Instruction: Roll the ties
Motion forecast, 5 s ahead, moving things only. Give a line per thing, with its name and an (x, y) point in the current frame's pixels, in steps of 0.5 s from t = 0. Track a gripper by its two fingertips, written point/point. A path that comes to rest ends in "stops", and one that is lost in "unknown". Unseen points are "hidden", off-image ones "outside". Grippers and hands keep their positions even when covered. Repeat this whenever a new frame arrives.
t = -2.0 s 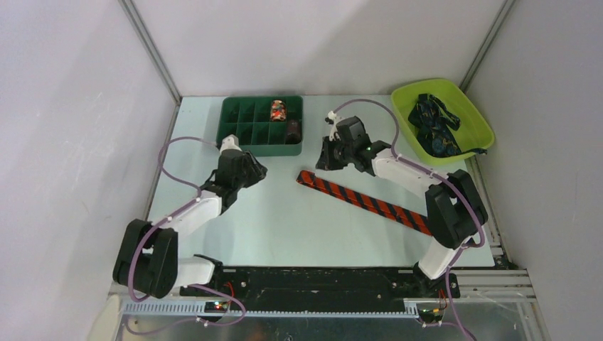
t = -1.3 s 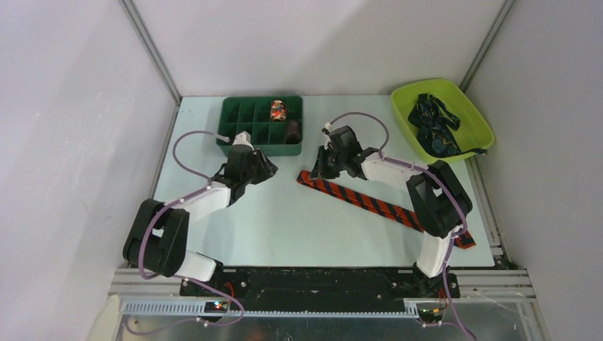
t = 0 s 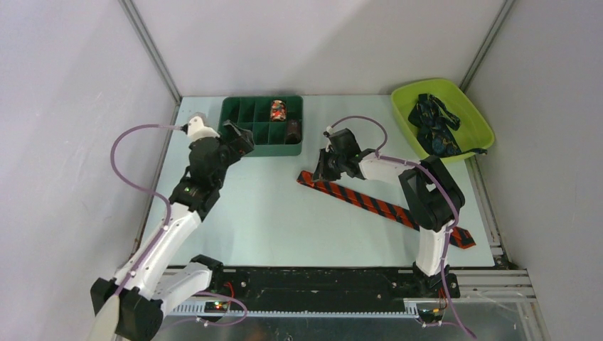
robot's left gripper: (227, 145)/(249, 132) (242, 151)/(262, 141) (274, 166)/(293, 161) (288, 179)/(304, 175) (296, 178)/(308, 175) (301, 179)/(310, 177) (304, 178)/(310, 177) (304, 177)/(313, 176) (305, 179)/(311, 178) (305, 179)/(309, 178) (297, 173)/(300, 172)
robot's right gripper: (313, 179)/(313, 179) (314, 180)/(314, 180) (315, 182)/(315, 182) (315, 182)/(315, 182) (315, 182)/(315, 182) (316, 182)/(316, 182) (316, 182)/(316, 182) (316, 182)/(316, 182) (316, 182)/(316, 182) (316, 179)/(316, 179) (328, 171)/(328, 171)

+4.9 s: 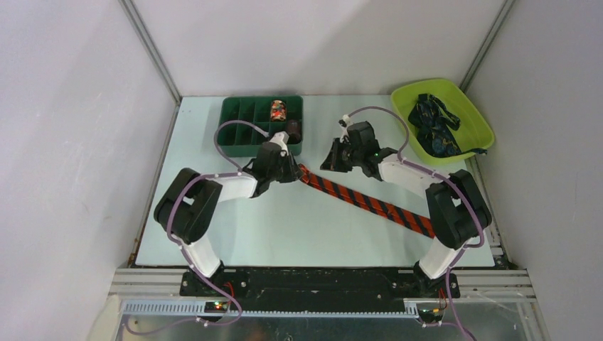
robot's left gripper: (300, 173)/(303, 173) (293, 173)/(296, 173) (293, 171)/(295, 171) (293, 174)/(295, 175) (298, 176)/(300, 176) (298, 176)/(303, 179) (300, 178)/(308, 182) (304, 181)/(313, 186) (306, 182)/(319, 189) (306, 178)/(321, 186) (301, 169)/(318, 175)
robot's right gripper: (322, 167)/(322, 167) (330, 174)/(330, 174) stops

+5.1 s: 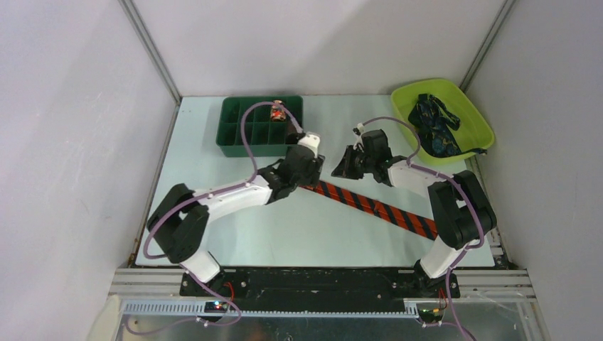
robot's left gripper: (299, 168)/(316, 173) (283, 167)/(301, 166) (289, 169)/(306, 168) (291, 173)/(307, 172) (294, 179)/(309, 178) (298, 180)/(311, 179) (301, 180)/(313, 180) (303, 180)/(311, 180) (303, 180)/(309, 180) (302, 177)/(308, 178) (296, 174)/(302, 175)
robot's right gripper: (332, 174)/(332, 174) (312, 178)/(312, 178) (312, 183)/(312, 183) (314, 184)/(314, 184) (315, 185)/(315, 185) (316, 184)/(316, 184) (316, 184)/(316, 184) (317, 184)/(317, 184) (318, 181)/(318, 181) (329, 169)/(329, 169) (333, 170)/(333, 170)

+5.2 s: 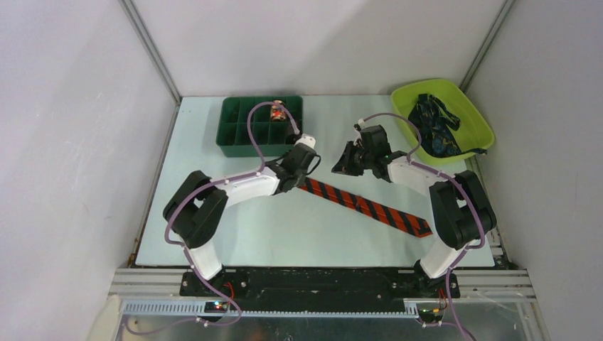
robot's left gripper: (294, 173)/(299, 175) (292, 174)/(296, 177) (296, 177)/(301, 179) (299, 180)/(305, 184) (302, 183)/(311, 189) (305, 185)/(317, 193) (305, 184)/(318, 192) (312, 177)/(326, 186) (299, 166)/(316, 172) (281, 168)/(297, 167) (287, 171)/(303, 170)
robot's right gripper: (333, 170)/(333, 170) (333, 170)/(333, 170) (334, 171)/(334, 171) (334, 172)/(334, 172) (335, 173)/(335, 173) (335, 173)/(335, 173) (335, 173)/(335, 173) (335, 172)/(336, 173) (336, 172)/(336, 172) (317, 176)/(317, 176) (312, 183)/(313, 183)

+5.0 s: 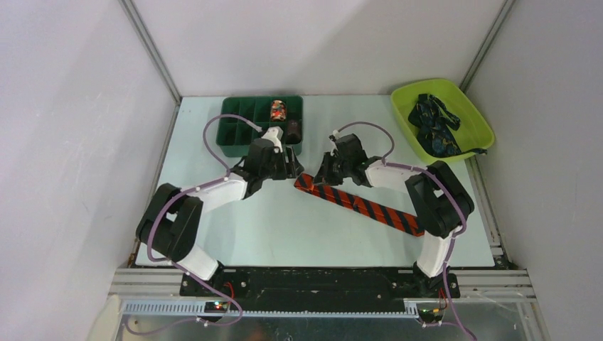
robot's left gripper: (287, 170)/(303, 169) (287, 175)/(303, 173) (290, 176)/(304, 175) (294, 183)/(308, 181) (299, 183)/(310, 182) (302, 182)/(308, 181) (301, 183)/(306, 182) (299, 182)/(304, 182) (296, 178)/(302, 179) stops
robot's right gripper: (313, 183)/(313, 183) (312, 185)/(312, 185) (313, 186)/(313, 186) (313, 186)/(313, 186) (313, 186)/(313, 186) (314, 186)/(314, 186) (324, 174)/(324, 174) (329, 172)/(330, 172) stops

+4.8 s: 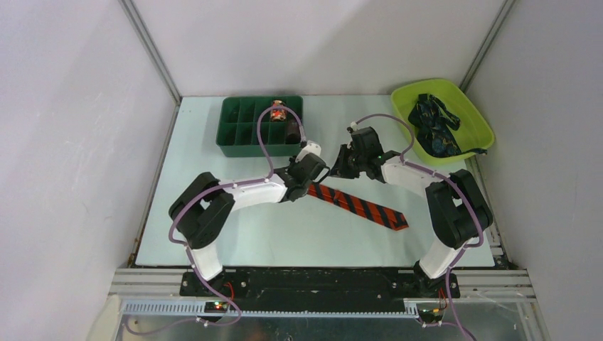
robot's left gripper: (292, 176)/(297, 178) (294, 177)/(299, 179) (296, 178)/(301, 181) (299, 181)/(305, 184) (302, 184)/(313, 190) (305, 185)/(320, 193) (307, 182)/(324, 190) (308, 176)/(325, 184) (282, 166)/(300, 167) (285, 170)/(302, 169) (286, 173)/(303, 172)
robot's right gripper: (330, 174)/(331, 174) (331, 173)/(332, 173) (332, 172)/(333, 173) (334, 173)/(334, 173) (334, 173)/(335, 173) (334, 173)/(335, 173) (334, 173)/(335, 173) (334, 173)/(335, 173) (321, 174)/(322, 174) (311, 182)/(312, 182) (310, 186)/(311, 187)

